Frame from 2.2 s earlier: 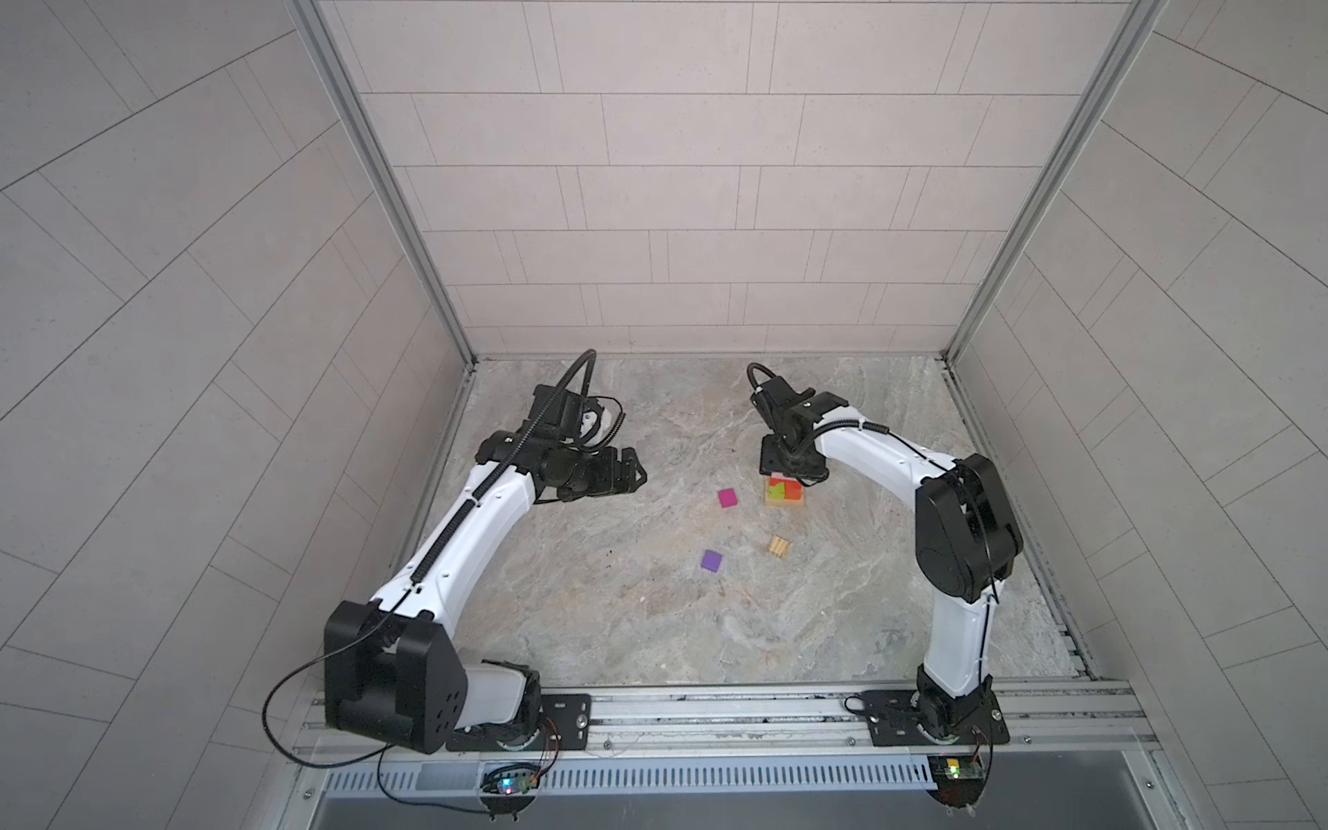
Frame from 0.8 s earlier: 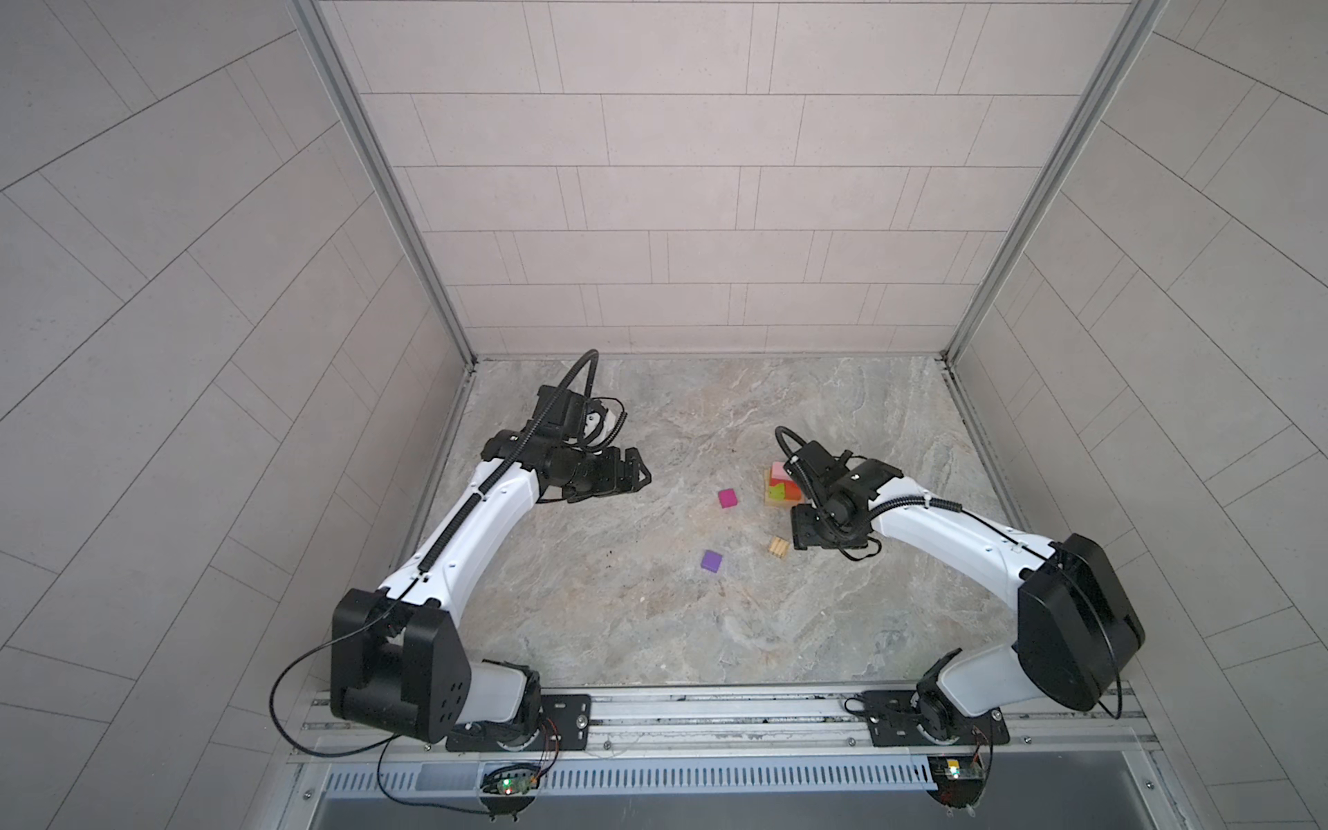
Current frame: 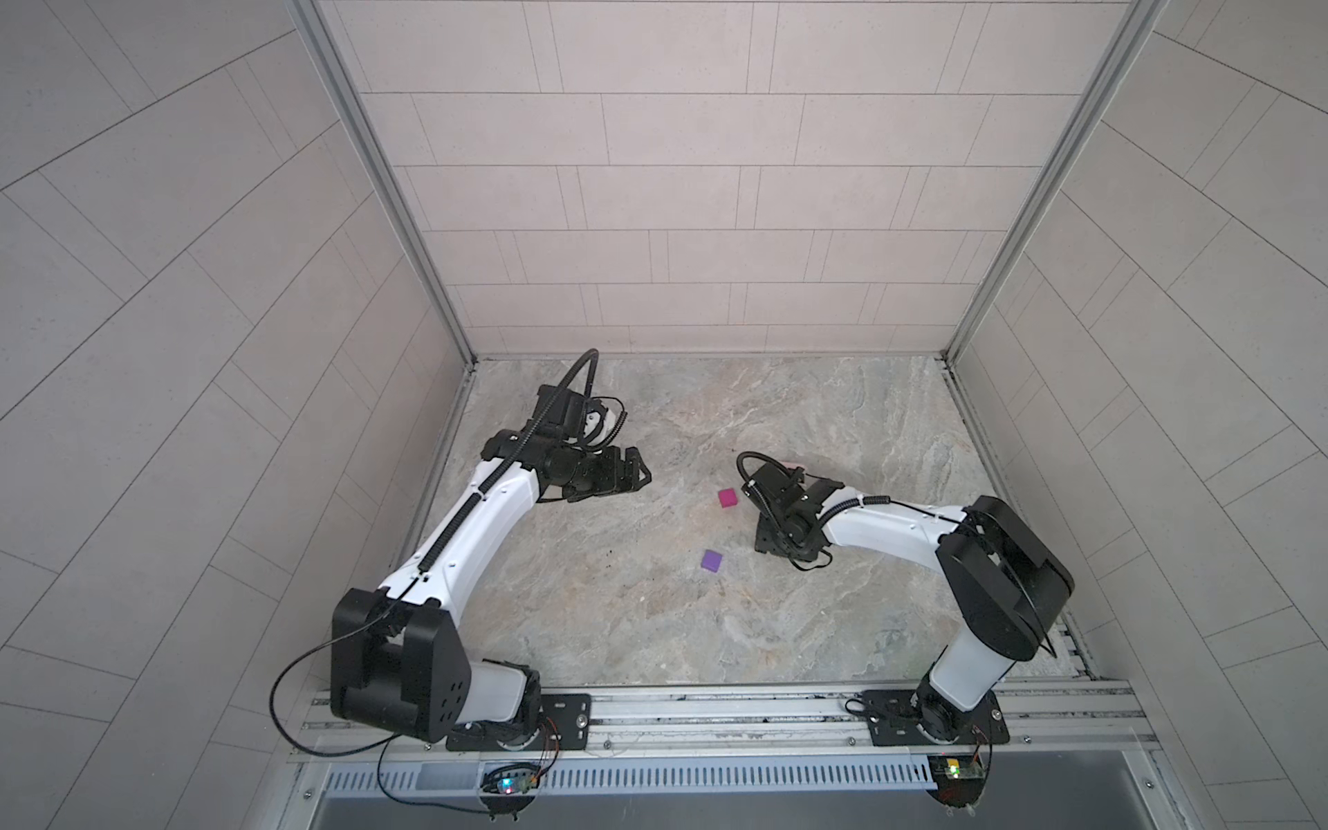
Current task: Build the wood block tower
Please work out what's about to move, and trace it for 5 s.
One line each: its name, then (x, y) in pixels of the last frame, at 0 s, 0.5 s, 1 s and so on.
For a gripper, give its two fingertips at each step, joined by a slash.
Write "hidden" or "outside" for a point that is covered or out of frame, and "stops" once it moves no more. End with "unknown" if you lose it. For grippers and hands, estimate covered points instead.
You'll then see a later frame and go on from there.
right gripper: (761, 546)/(797, 550) (761, 537)/(789, 542) (761, 528)/(781, 534) (769, 505)/(786, 510) (780, 478)/(797, 482) (782, 468)/(798, 472) stops

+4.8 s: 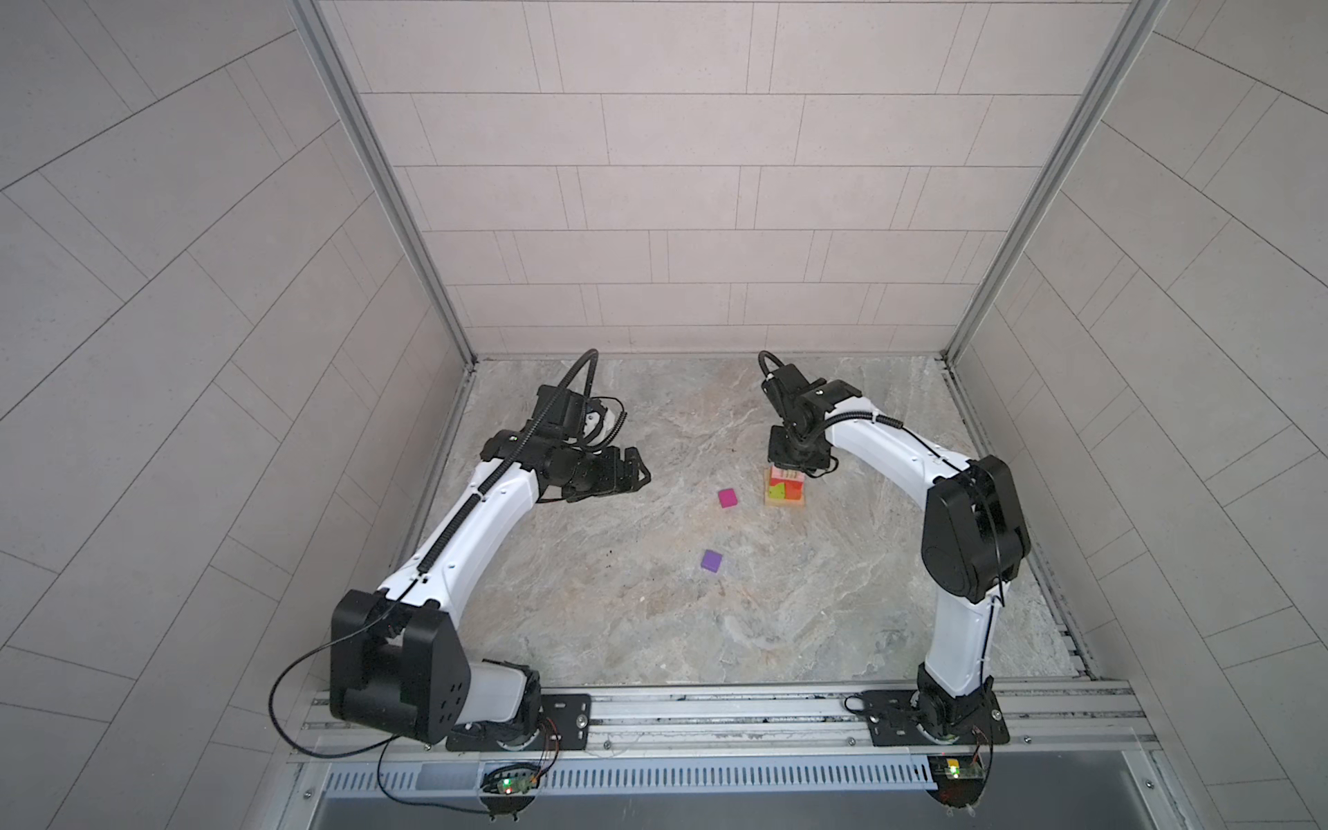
right gripper: (780, 463)/(797, 467) (780, 463)/(797, 465) (780, 463)/(797, 465) (780, 463)/(797, 465) (780, 463)/(797, 465) (780, 463)/(797, 465) (780, 462)/(800, 465) (776, 461)/(805, 465) (774, 462)/(805, 463) (747, 508)/(779, 498) (714, 534)/(739, 546)

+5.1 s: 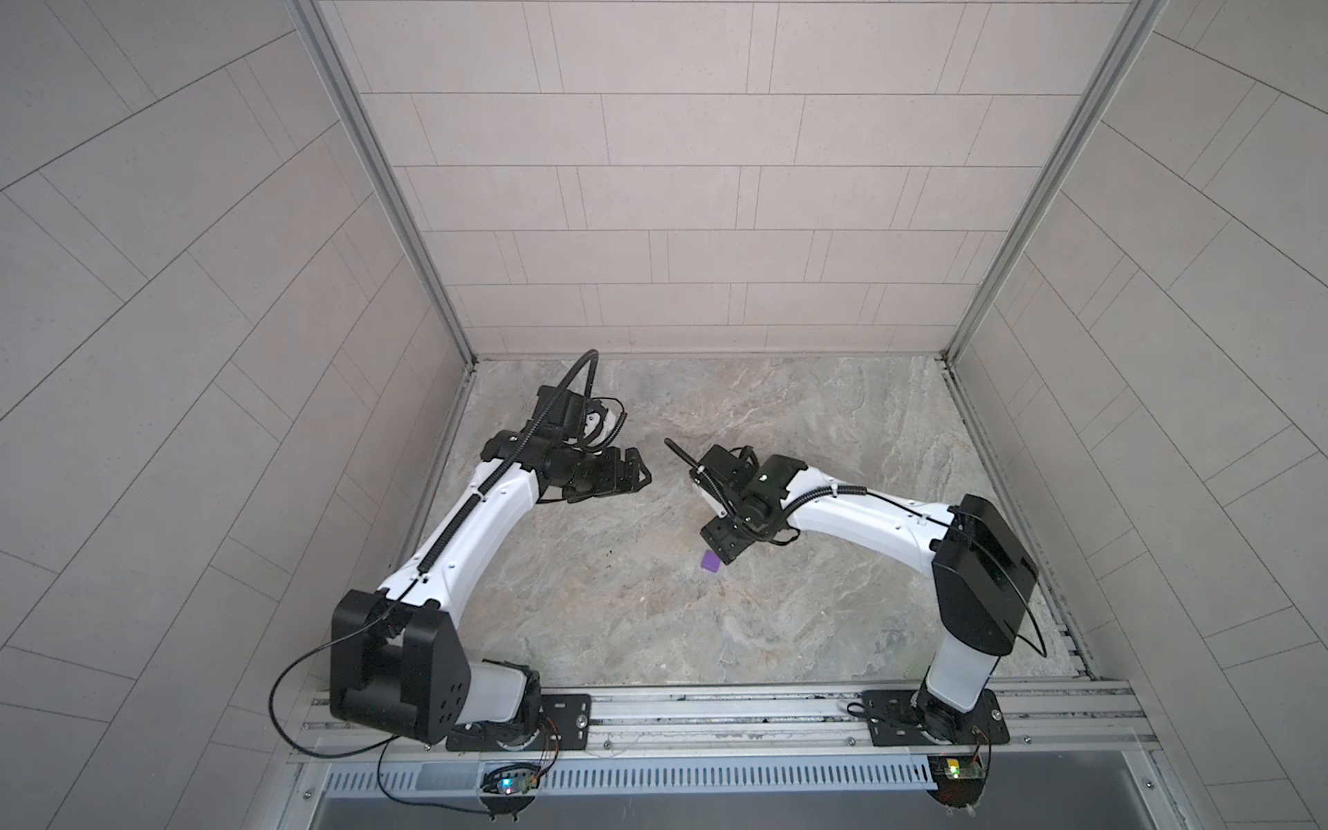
purple block: (710, 560) hidden hidden hidden hidden hidden hidden hidden hidden (789, 461) (789, 461)
right gripper: (708, 537)/(730, 556) (700, 547)/(723, 566) (698, 552)/(722, 571) (702, 554)/(720, 566) (706, 548)/(723, 557) (721, 520)/(739, 519) (743, 486)/(761, 483) (764, 467)/(782, 469) (778, 459)/(797, 461) stops

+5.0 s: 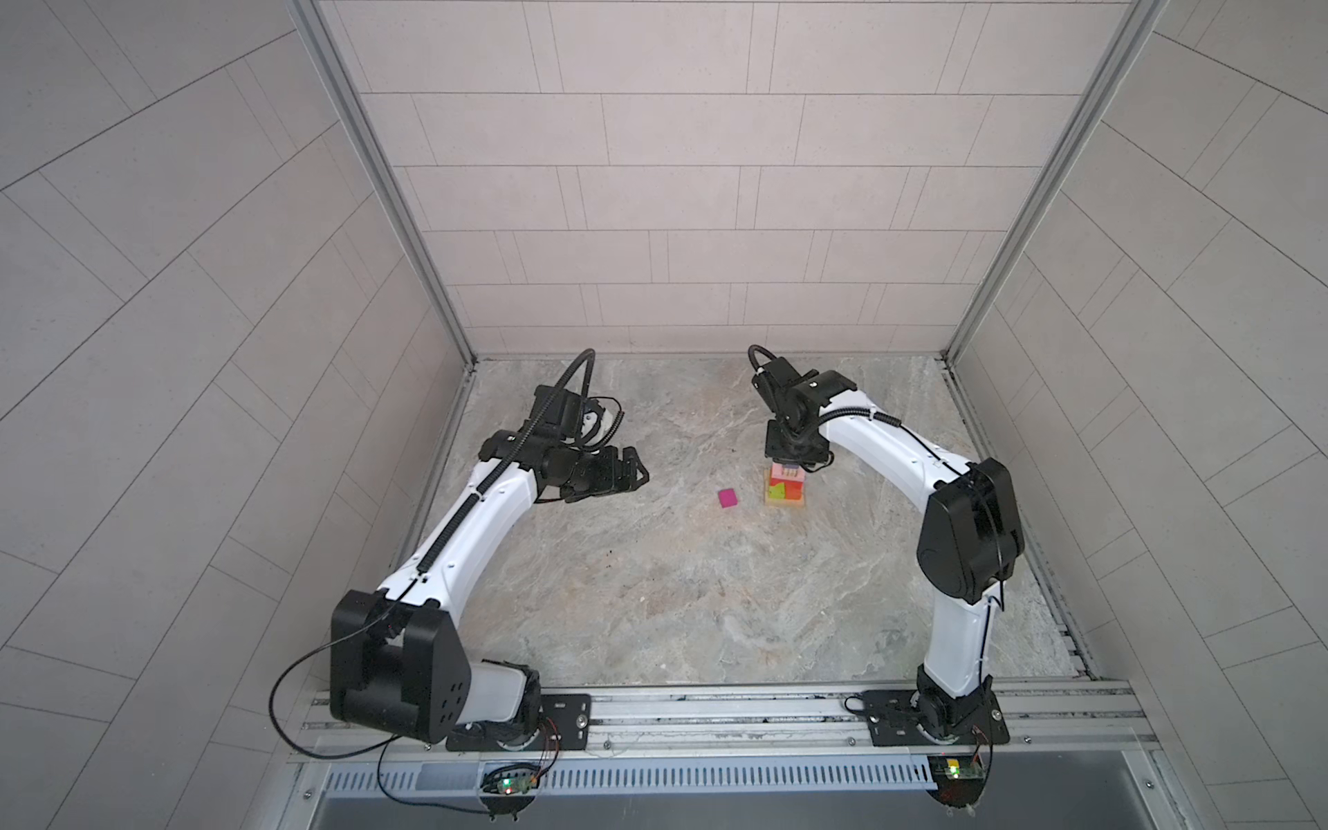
right gripper: (780, 459)/(799, 461) (780, 459)/(799, 461) (780, 461)/(799, 463) (780, 462)/(799, 464) (779, 462)/(800, 465) (776, 459)/(805, 463) (777, 454)/(806, 458) (771, 465)/(802, 465) (748, 481)/(779, 478) (724, 497)/(755, 491) (712, 502)/(743, 496)

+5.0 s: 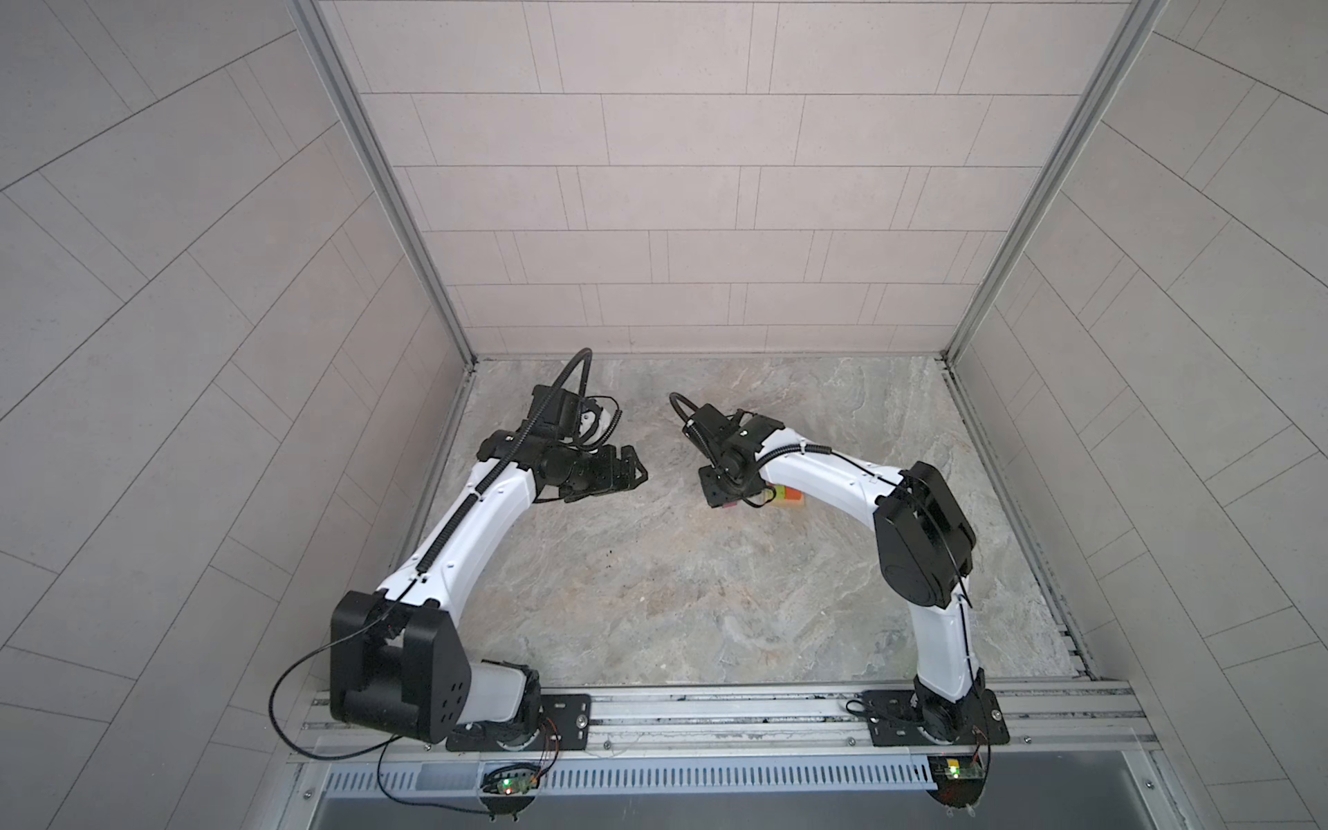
magenta block: (726, 498) (726, 498) (726, 498) (726, 498) (726, 498) (727, 498) (728, 498) (728, 497) (730, 488) (740, 472) (758, 465)
right gripper: (712, 502)/(743, 496) (712, 500)/(743, 494) (712, 500)/(741, 494) (714, 500)/(743, 494) (715, 500)/(742, 494) (717, 499)/(740, 494) (718, 498)/(739, 494) (718, 497)/(739, 493) (720, 488)/(740, 483) (729, 472)/(750, 468) (748, 464)/(769, 462)

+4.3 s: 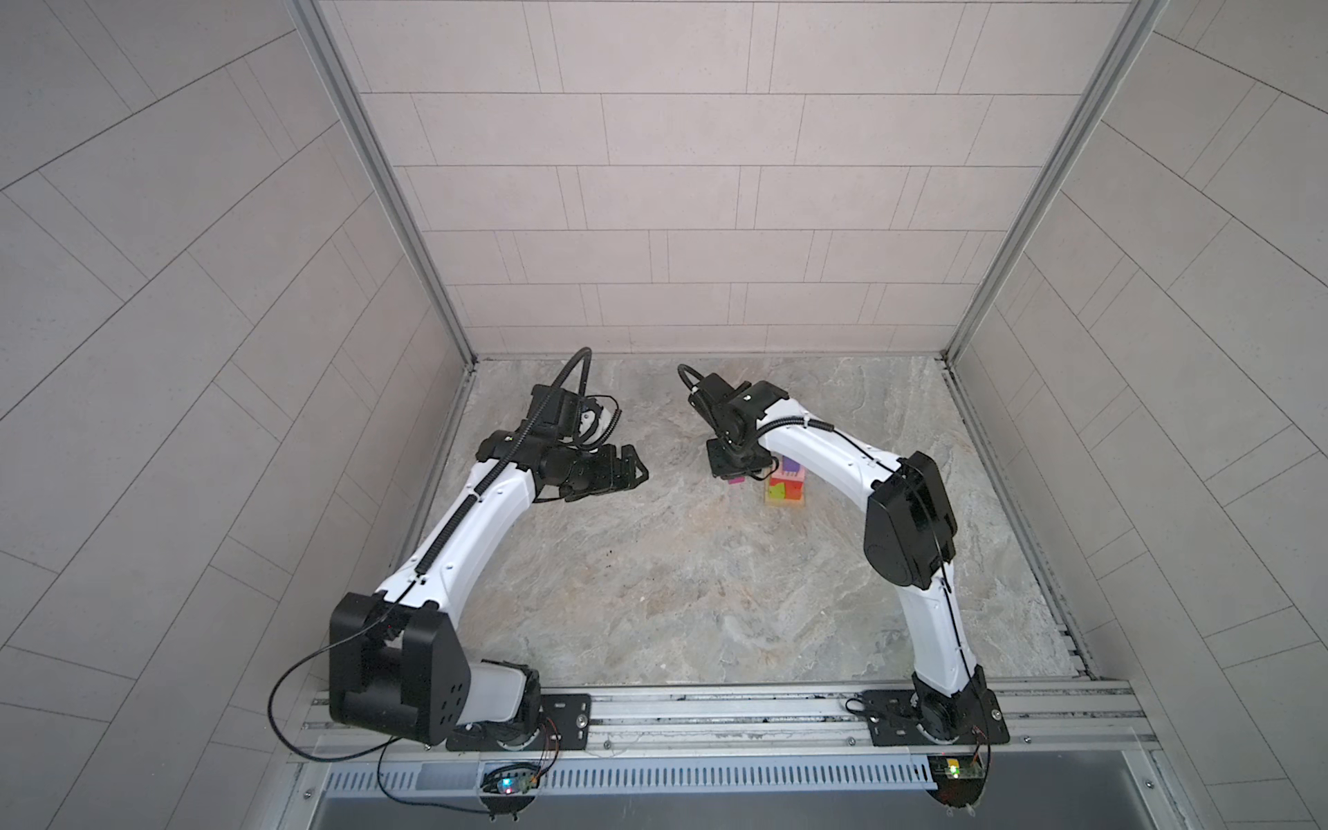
magenta block: (733, 475) (751, 468) (770, 460) (785, 455) stops
right gripper: (722, 475)/(743, 471) (741, 467)/(761, 464) (759, 459)/(780, 458) (774, 453)/(795, 453) stops

